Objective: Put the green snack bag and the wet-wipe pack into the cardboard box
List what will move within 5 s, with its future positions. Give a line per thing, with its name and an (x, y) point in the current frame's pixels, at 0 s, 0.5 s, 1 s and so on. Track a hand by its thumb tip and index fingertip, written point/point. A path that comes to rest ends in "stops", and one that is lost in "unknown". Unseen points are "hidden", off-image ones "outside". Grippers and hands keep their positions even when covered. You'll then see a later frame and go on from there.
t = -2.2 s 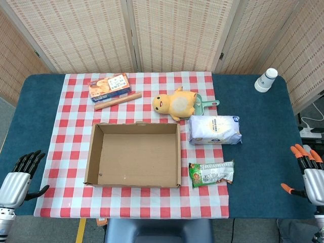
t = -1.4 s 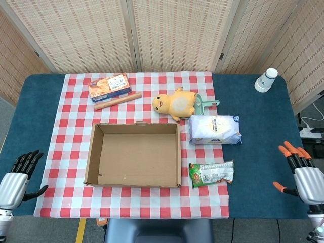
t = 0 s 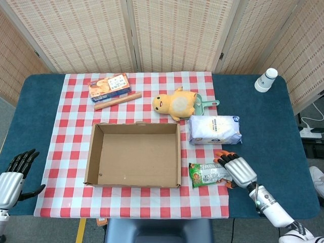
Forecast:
green snack bag: (211, 174) (211, 174) (211, 172) (214, 166) (210, 159) (172, 152) (139, 159) (146, 166) stops
right robot hand: (225, 184)/(214, 160) (223, 183)/(214, 163) (222, 181)/(216, 165) (226, 178)/(222, 164) (224, 168)/(218, 152) (189, 156)/(181, 142) (151, 154)/(138, 136) (160, 150)/(137, 120) (192, 143)/(174, 111) (231, 138)/(220, 103) (230, 140)/(220, 107)

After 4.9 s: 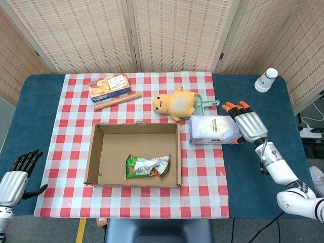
white wet-wipe pack: (215, 130) (215, 130) (215, 130) (215, 130) (216, 131) (216, 120) (183, 106) (139, 131) (138, 147) (140, 146) (140, 141)
right robot hand: (232, 140)/(223, 106) (221, 142)/(211, 110) (219, 141)/(209, 110) (217, 143)/(209, 115) (216, 141)/(213, 118) (218, 133)/(211, 106) (192, 125)/(183, 91) (150, 145)/(136, 115) (147, 158)/(133, 131) (152, 160)/(131, 127) (217, 143)/(205, 108)

